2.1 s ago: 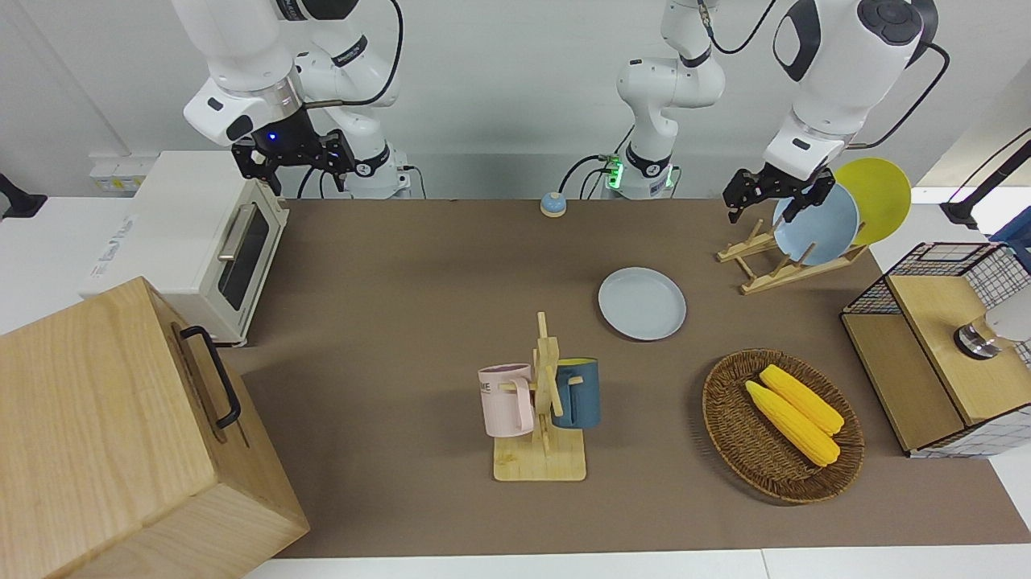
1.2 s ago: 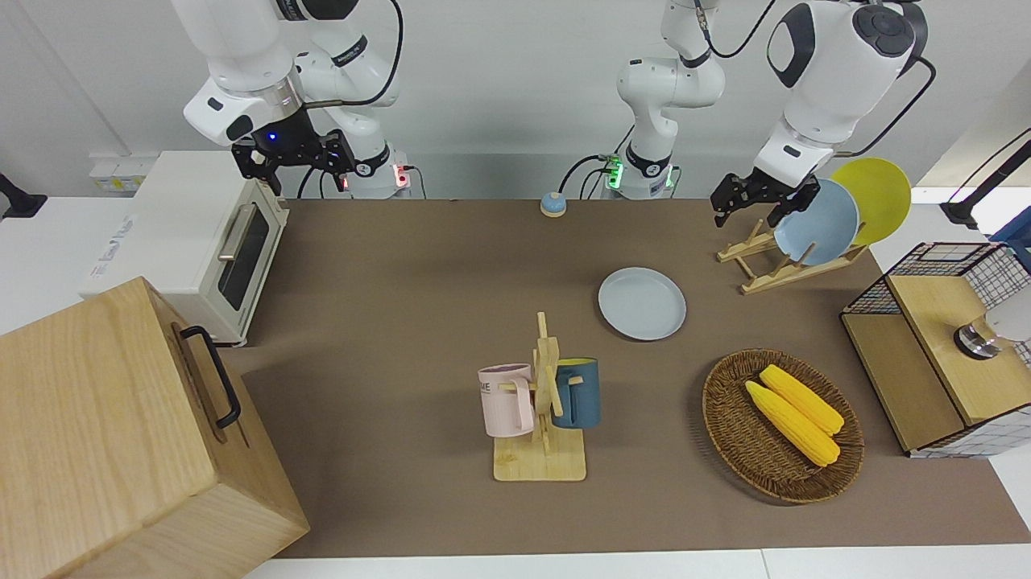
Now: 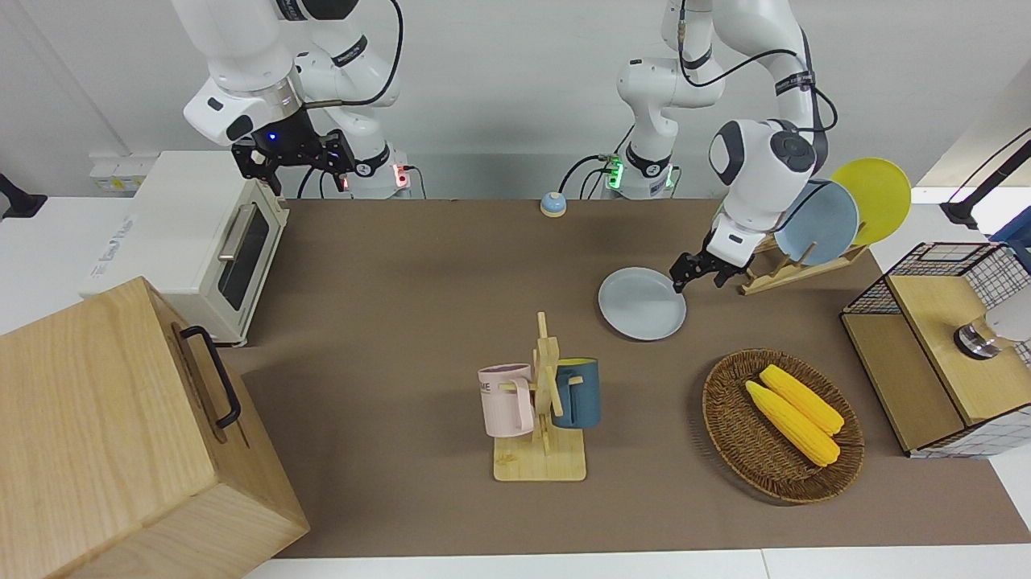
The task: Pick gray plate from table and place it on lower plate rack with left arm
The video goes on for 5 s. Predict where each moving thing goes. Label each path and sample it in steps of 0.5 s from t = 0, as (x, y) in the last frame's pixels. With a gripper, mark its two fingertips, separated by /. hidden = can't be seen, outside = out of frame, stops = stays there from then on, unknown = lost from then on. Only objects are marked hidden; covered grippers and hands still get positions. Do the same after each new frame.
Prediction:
robot's left gripper: (679, 289)/(717, 284) (663, 305)/(699, 298) (661, 310)/(696, 302) (660, 311)/(687, 306) (670, 310)/(678, 309) (671, 309)/(674, 308) (671, 309)/(674, 308) (671, 309)/(674, 308) (671, 309)/(674, 308) (675, 308)/(678, 308) (683, 299)/(685, 299)

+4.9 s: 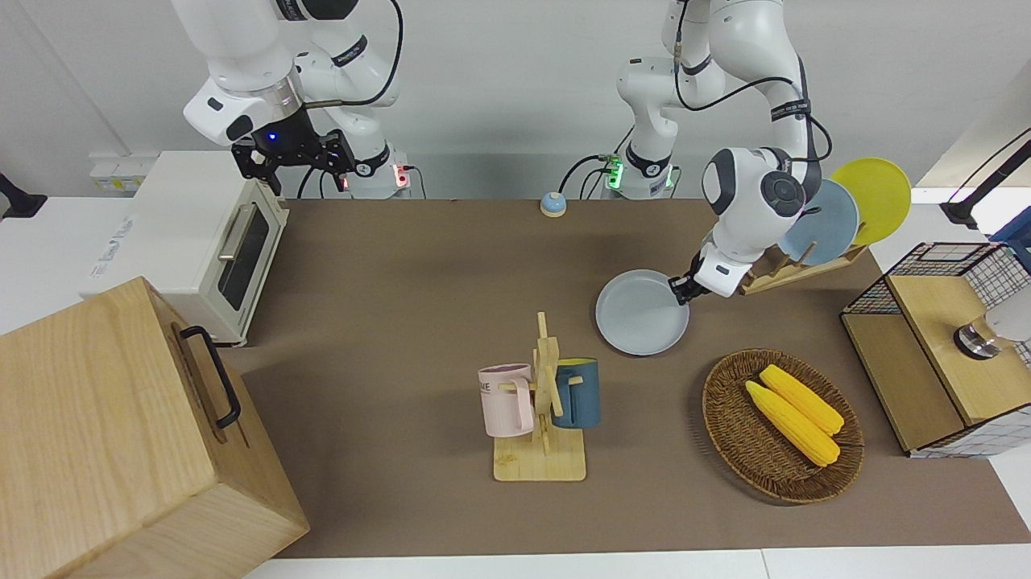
gray plate: (641, 312) (663, 297) (691, 277) (729, 255) (767, 236) (793, 225) (799, 224) (786, 236) (777, 243) stops
robot's left gripper: (682, 301)/(683, 300) (699, 286)/(700, 286) (734, 264)/(736, 264) (773, 238)/(775, 237) (812, 214)/(814, 213) (841, 197)/(843, 196) (843, 196)/(845, 195) (823, 207)/(825, 206) (812, 213)/(814, 212) stops

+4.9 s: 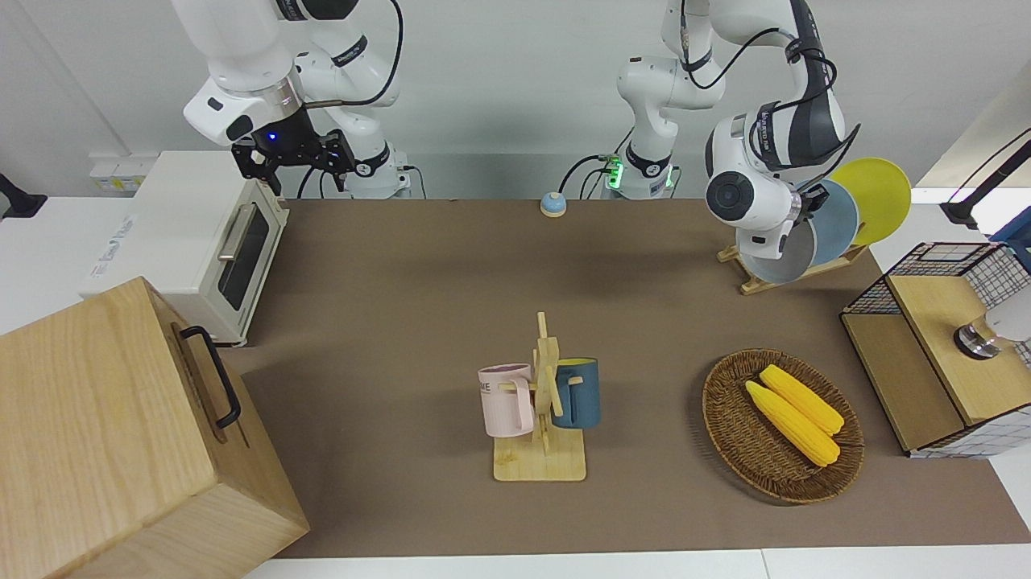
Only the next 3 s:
robot's left gripper: (808, 214)/(810, 213) (796, 217)/(799, 215) (779, 227)/(820, 201) (768, 227)/(815, 203) (730, 228)/(777, 215) (707, 241)/(754, 236) (701, 243)/(748, 241)

